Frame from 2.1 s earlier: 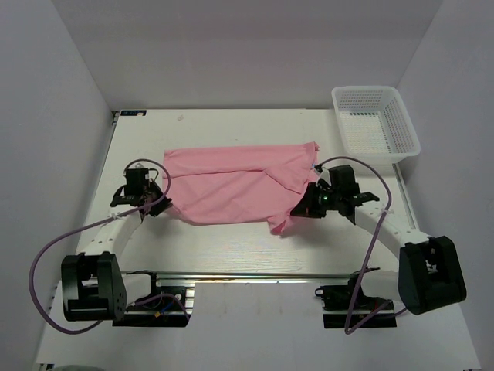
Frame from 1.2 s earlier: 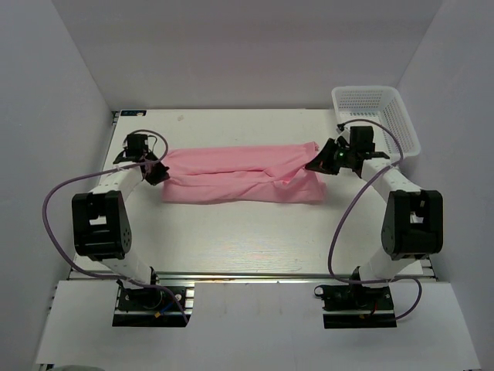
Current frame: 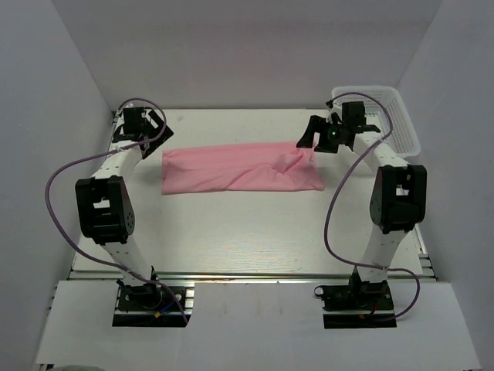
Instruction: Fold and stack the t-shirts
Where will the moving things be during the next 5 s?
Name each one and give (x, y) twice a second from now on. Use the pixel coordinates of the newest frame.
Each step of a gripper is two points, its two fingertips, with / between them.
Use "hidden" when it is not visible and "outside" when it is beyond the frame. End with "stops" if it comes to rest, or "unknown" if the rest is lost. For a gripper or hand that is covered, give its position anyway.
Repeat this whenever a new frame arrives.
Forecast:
pink t-shirt: (242, 168) (242, 168) (241, 169) (242, 176) (250, 190) (252, 188) (259, 182) (266, 175) (271, 170) stops
robot's left gripper: (154, 149)/(171, 134) (176, 162)/(193, 151) (170, 176)/(188, 164) (210, 213)/(231, 208) (213, 265)/(236, 265) (207, 222)/(233, 222) (194, 229)/(219, 223) (199, 224)/(223, 220) (219, 224)/(242, 226) (239, 228)/(256, 232) (250, 233)/(250, 233)
robot's right gripper: (297, 146)/(313, 150) (271, 170)/(286, 172) (263, 150)/(274, 156) (256, 135)/(265, 141) (252, 132)/(264, 136) (247, 142)/(266, 140) (248, 190)/(269, 187) (262, 166)/(282, 165) (273, 178)/(294, 175) (293, 229)/(313, 232) (295, 229)/(296, 230)

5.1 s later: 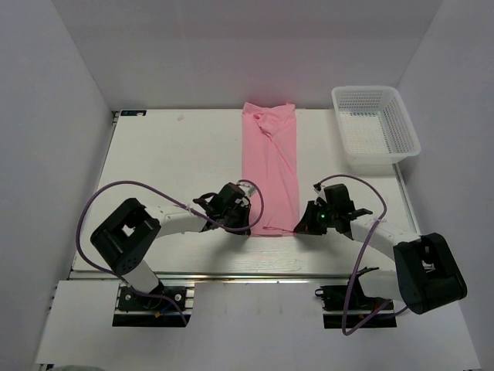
pink t-shirt: (271, 170) (269, 176) (270, 166) (270, 155) (270, 150) (268, 147) (268, 145) (268, 145) (268, 145) (268, 145) (267, 151)
robot's left gripper: (250, 233)/(250, 233) (248, 238)/(248, 238) (252, 193)/(252, 193) (247, 161)/(247, 161) (241, 148)/(241, 148) (242, 145)/(242, 145) (233, 132)/(252, 129) (222, 156)/(242, 155) (235, 179)/(252, 180) (242, 178)/(249, 178) (246, 183)/(246, 183)
robot's right gripper: (295, 230)/(295, 230) (292, 233)/(292, 233) (294, 195)/(294, 195) (295, 165)/(295, 165) (294, 146)/(294, 146) (291, 145)/(291, 145) (284, 128)/(297, 136) (270, 152)/(282, 155) (285, 173)/(301, 179) (289, 180)/(293, 182) (291, 185)/(291, 185)

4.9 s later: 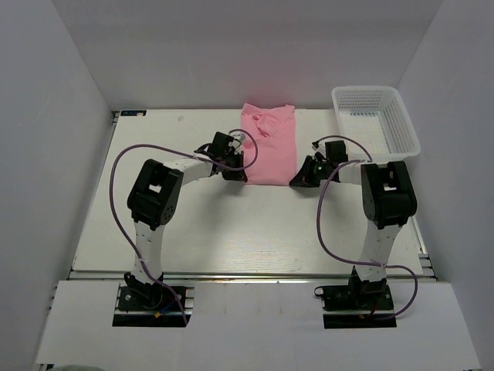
pink t-shirt: (269, 146) (264, 176) (263, 192) (261, 197) (260, 191) (256, 183) (251, 167) (246, 150) (249, 153) (250, 161) (255, 195)
robot's left gripper: (246, 181)/(246, 181) (242, 214)/(242, 214) (243, 212)/(243, 212) (241, 203)/(241, 203) (237, 192)/(237, 192) (230, 179)/(230, 179) (225, 159)/(225, 159) (201, 144)/(216, 133) (221, 160)/(238, 155) (219, 176)/(238, 172) (232, 207)/(234, 207)
robot's right gripper: (290, 183)/(290, 183) (296, 208)/(296, 208) (300, 206)/(300, 206) (297, 194)/(297, 194) (293, 182)/(293, 182) (288, 166)/(288, 166) (280, 144)/(280, 144) (261, 130)/(270, 134) (253, 131)/(267, 129) (254, 165)/(268, 162) (263, 211)/(276, 206)

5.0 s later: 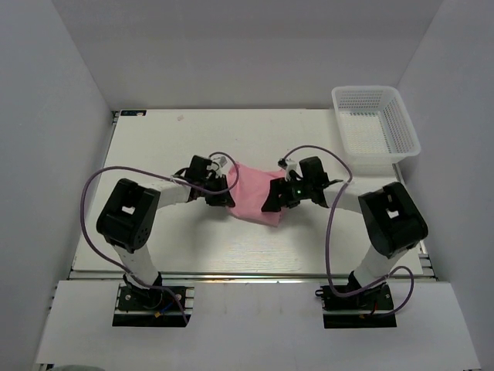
pink t-shirt: (255, 194) (248, 217) (248, 217) (248, 217) (247, 214) (246, 210) (242, 202) (243, 200) (243, 200) (243, 199) (231, 189)
robot's left gripper: (232, 205)/(234, 205) (209, 226)/(230, 226) (217, 195)/(232, 195) (229, 194)/(229, 194) (228, 186)/(228, 186) (218, 187)/(218, 187) (208, 183)/(211, 183) (192, 172)/(216, 168) (206, 204)/(227, 200) (211, 206)/(224, 203) (208, 184)/(208, 184)
robot's right gripper: (262, 209)/(275, 205) (273, 224)/(288, 218) (273, 207)/(290, 204) (277, 204)/(281, 204) (278, 193)/(278, 193) (277, 190)/(277, 190) (267, 181)/(267, 181) (256, 167)/(272, 162) (255, 200)/(265, 197) (256, 205)/(267, 204) (265, 186)/(279, 180)

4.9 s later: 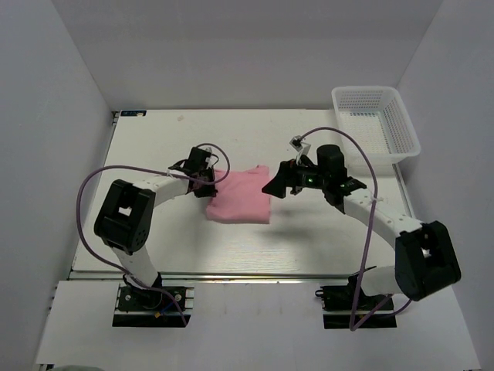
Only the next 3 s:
pink t-shirt: (240, 196) (199, 166) (161, 137) (143, 133) (137, 133) stops
robot's left gripper: (214, 194)/(214, 194) (173, 150)/(173, 150) (138, 125)/(138, 125) (119, 117)/(120, 117) (111, 121)/(133, 115) (161, 138)/(185, 134) (195, 198)/(219, 199)
robot's right gripper: (262, 189)/(275, 182) (272, 181)/(290, 176) (271, 167)/(289, 163) (273, 166)/(291, 162) (273, 166)/(291, 162) (277, 180)/(295, 176) (286, 212)/(303, 207)

